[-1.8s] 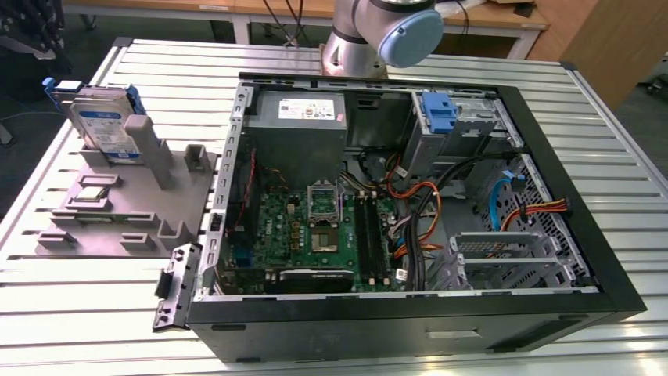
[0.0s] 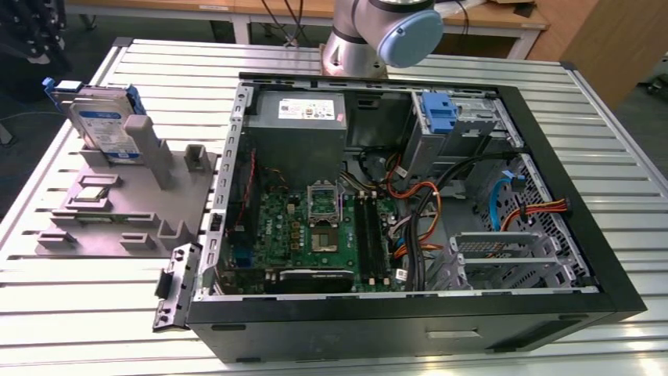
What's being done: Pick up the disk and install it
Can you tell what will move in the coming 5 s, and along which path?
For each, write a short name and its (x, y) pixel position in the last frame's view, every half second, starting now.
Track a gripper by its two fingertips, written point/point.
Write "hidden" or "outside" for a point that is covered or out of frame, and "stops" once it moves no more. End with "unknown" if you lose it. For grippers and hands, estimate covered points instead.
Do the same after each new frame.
gripper: (63, 81)/(68, 76) (61, 85)/(73, 73) (57, 89)/(75, 70) (57, 90)/(75, 71) (57, 90)/(75, 71) (57, 90)/(75, 71) (57, 90)/(75, 71) (59, 93)/(76, 74) (61, 98)/(77, 79) (61, 100)/(76, 81) (63, 105)/(78, 85)

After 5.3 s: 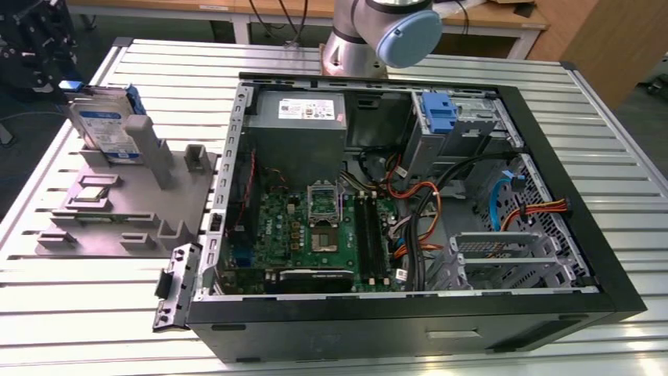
gripper: (65, 108)/(79, 88) (68, 112)/(82, 93) (71, 116)/(85, 97) (72, 117)/(85, 98) (72, 118)/(86, 98) (73, 118)/(86, 98) (74, 120)/(87, 100) (74, 121)/(87, 101) stops

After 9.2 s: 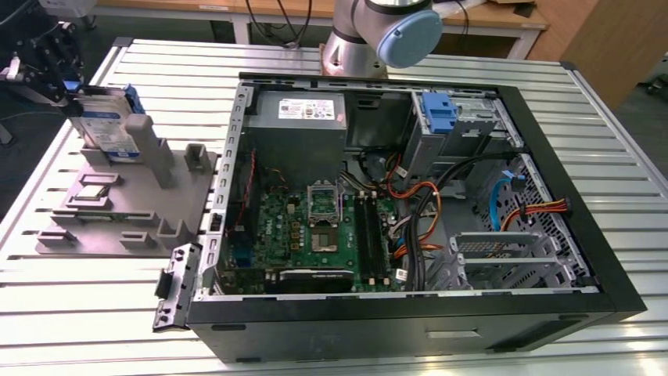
hard disk in blue caddy: (105, 122) (105, 122) (105, 122) (105, 121) (105, 120) (105, 118) (103, 116) (102, 113) (102, 111) (100, 109) (98, 107)
gripper: (78, 118)/(86, 106) (78, 118)/(86, 106) (78, 118)/(86, 106) (77, 118)/(85, 106) (76, 116)/(84, 104) (74, 114)/(83, 101) (73, 111)/(81, 99) (71, 109)/(80, 96) (70, 106)/(78, 94) (68, 104)/(77, 92) (66, 101)/(75, 89)

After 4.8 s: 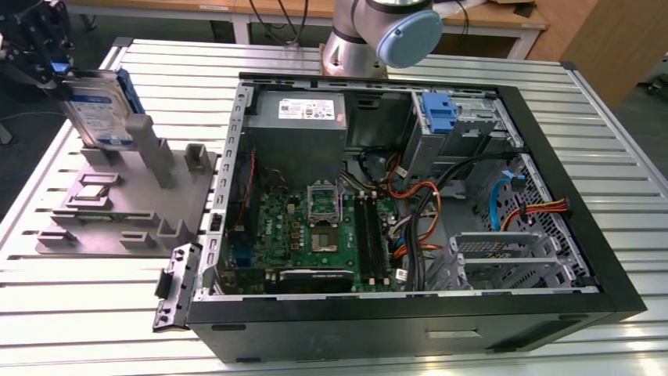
hard disk in blue caddy: (99, 108) (98, 105) (97, 103) (96, 101) (95, 100) (95, 99) (94, 98) stops
gripper: (67, 102)/(76, 90) (65, 99)/(74, 87) (63, 97)/(72, 85) (62, 95)/(71, 83) (62, 95)/(71, 83) (61, 94)/(70, 82) (60, 92)/(69, 79) (58, 89)/(67, 76) stops

